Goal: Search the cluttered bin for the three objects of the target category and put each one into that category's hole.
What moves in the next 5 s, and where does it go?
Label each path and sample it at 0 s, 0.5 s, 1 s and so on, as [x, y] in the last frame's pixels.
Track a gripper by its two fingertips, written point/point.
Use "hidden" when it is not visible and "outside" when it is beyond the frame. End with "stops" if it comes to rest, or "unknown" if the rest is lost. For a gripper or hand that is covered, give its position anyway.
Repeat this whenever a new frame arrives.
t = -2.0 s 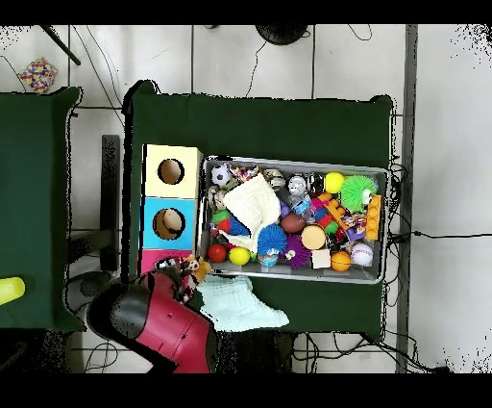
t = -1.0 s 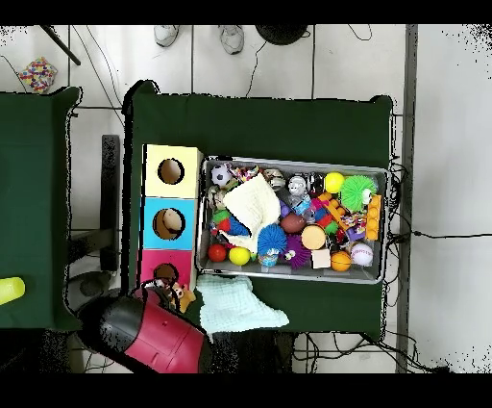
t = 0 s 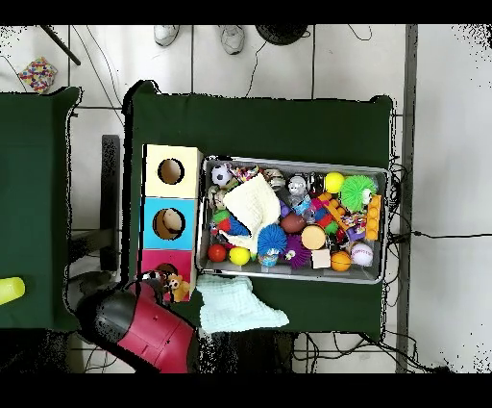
brown plush animal: [177, 287] [172, 285] [168, 280] [166, 275] [165, 275] hidden hidden hidden hidden hidden hidden
gripper: [169, 288]/[169, 288] [165, 284]/[165, 284] [161, 277]/[161, 277] [166, 275]/[166, 276] [170, 270]/[172, 279] [166, 270]/[169, 283] [164, 269]/[168, 282] [165, 269]/[168, 282] [166, 269]/[169, 282] [173, 264]/[173, 264] [171, 242]/[171, 242]

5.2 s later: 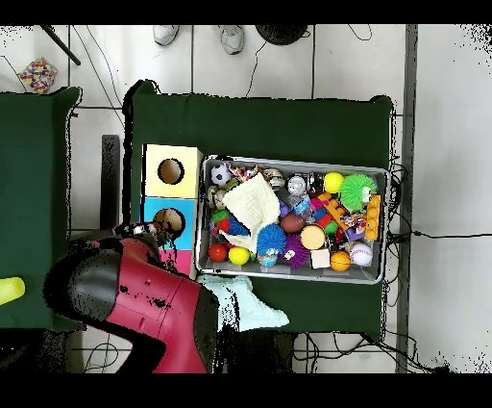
gripper: [170, 239]/[170, 239] [201, 210]/[202, 212] [250, 174]/[255, 195] [271, 157]/[276, 179] [287, 143]/[290, 165] [310, 142]/[313, 162] [313, 131]/[317, 150] [317, 126]/[322, 146] [328, 130]/[334, 151] [338, 139]/[345, 160] [339, 147]/[347, 167]

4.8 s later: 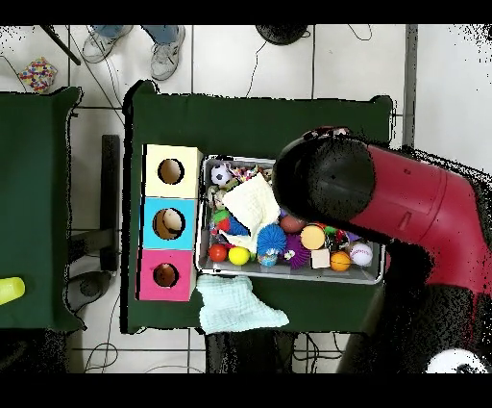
gripper: [340, 147]/[348, 166] [330, 141]/[339, 159] [326, 148]/[335, 164] [311, 153]/[321, 168] [292, 158]/[302, 172] [291, 169]/[300, 183] [281, 174]/[288, 188] [263, 176]/[270, 191] [252, 167]/[258, 182] [238, 174]/[245, 188] [237, 184]/[245, 196]

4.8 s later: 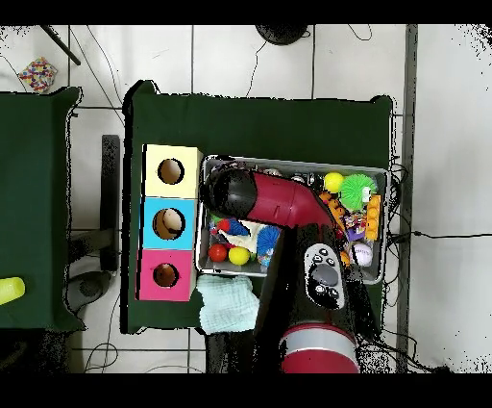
gripper: [236, 175]/[243, 189] [241, 188]/[249, 200] [253, 189]/[262, 200] [263, 180]/[272, 192] [267, 165]/[275, 178] [257, 167]/[264, 180] [249, 183]/[255, 196] [248, 183]/[254, 194] [252, 189]/[252, 189] [252, 191]/[252, 191] [263, 191]/[263, 191]

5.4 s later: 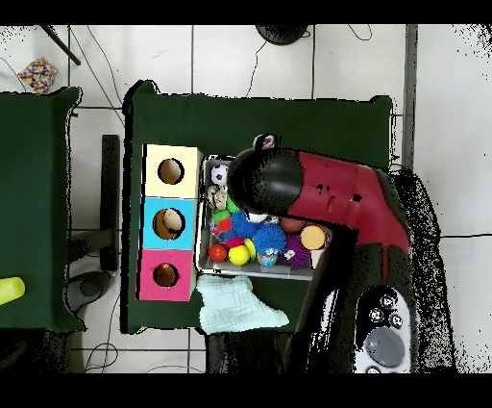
cream cloth: [260, 194] [317, 186] [322, 192] [328, 200] [323, 207] stops
multicoloured patterned cloth: [265, 150] [312, 151] [323, 160] [325, 169] [318, 173] [319, 173] hidden hidden hidden hidden [319, 173]
gripper: [286, 175]/[286, 175] [333, 176]/[333, 176] [361, 191]/[361, 191] [344, 190]/[345, 192] [331, 180]/[339, 195] [329, 178]/[337, 193] [313, 169]/[320, 185] [287, 170]/[295, 185] [272, 165]/[281, 179] [268, 161]/[277, 175] [265, 165]/[274, 178]

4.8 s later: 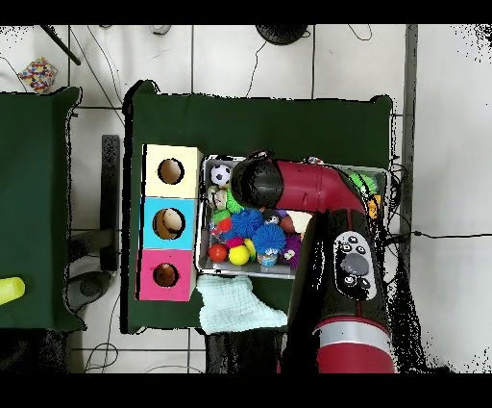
gripper: [266, 163]/[275, 176] [265, 166]/[274, 179] [263, 169]/[272, 182] [261, 175]/[269, 187] [258, 179]/[265, 190] [256, 183]/[264, 194] [258, 188]/[266, 198] [263, 195]/[272, 206] [264, 195]/[273, 206] [270, 199]/[271, 200] [270, 200]/[270, 201]

